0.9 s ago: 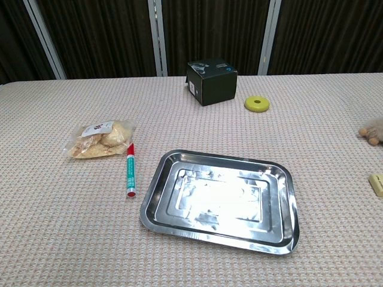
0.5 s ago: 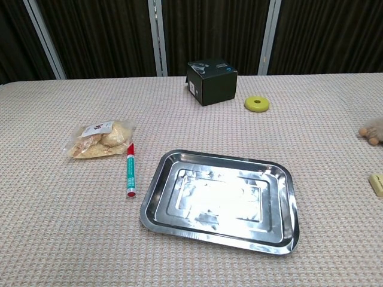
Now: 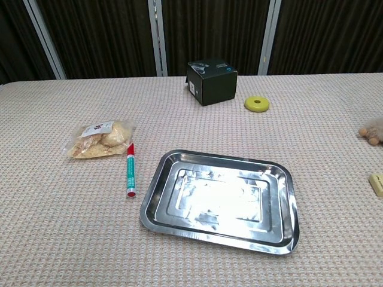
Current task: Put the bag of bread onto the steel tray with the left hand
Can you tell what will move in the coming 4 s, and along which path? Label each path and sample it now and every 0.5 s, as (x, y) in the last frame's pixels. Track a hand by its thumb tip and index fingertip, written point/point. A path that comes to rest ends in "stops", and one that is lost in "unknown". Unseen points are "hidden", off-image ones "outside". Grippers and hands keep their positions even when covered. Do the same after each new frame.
clear bag of bread: (100, 139) (100, 139) (100, 139) (101, 140) (107, 135) (146, 112) (203, 149) (229, 215) (229, 215)
robot hand with orange fingertips: outside outside (61, 142)/(90, 85) (86, 150)/(109, 108) (108, 143)/(121, 117) (147, 116)/(155, 89) (199, 149)/(222, 108) (192, 159)/(233, 80) (96, 118)/(122, 45)

